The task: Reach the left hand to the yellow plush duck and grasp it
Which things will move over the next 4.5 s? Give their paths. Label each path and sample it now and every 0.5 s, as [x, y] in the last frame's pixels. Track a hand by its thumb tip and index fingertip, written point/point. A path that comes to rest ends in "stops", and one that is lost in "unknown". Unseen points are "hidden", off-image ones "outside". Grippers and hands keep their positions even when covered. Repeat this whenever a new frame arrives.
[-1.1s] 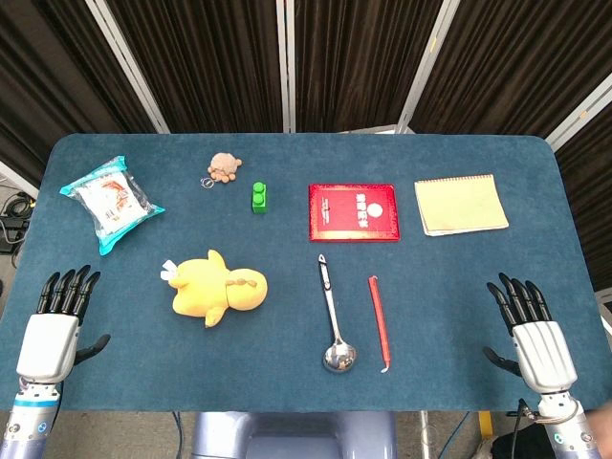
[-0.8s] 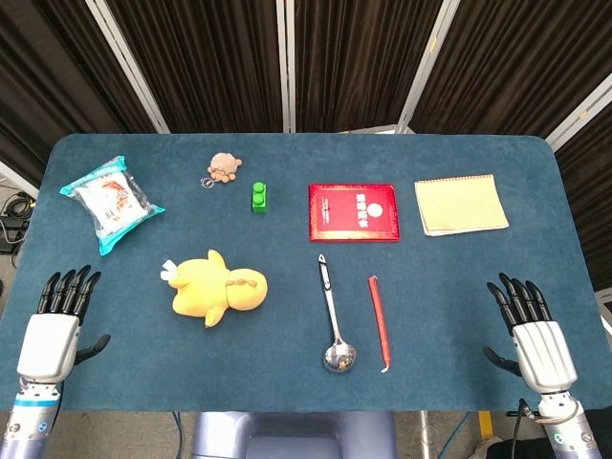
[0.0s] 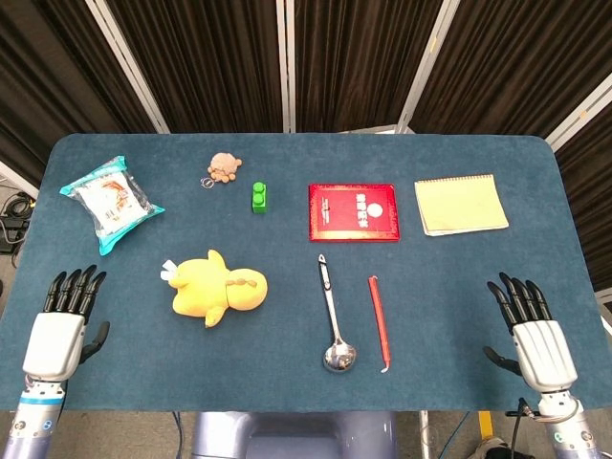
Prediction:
yellow plush duck: [216, 288] [216, 288] [216, 288] [217, 287] [221, 284] [217, 287] [214, 286] [203, 283] [211, 287] [215, 290]
left robot hand: [107, 322]/[105, 273] [128, 316]/[146, 272] [173, 312]/[196, 271] [203, 305]/[226, 266] [221, 300]/[244, 262] [230, 305]/[256, 266] [217, 301]/[241, 263] [196, 294]/[213, 254] [208, 299]/[228, 260] [220, 307]/[242, 268]

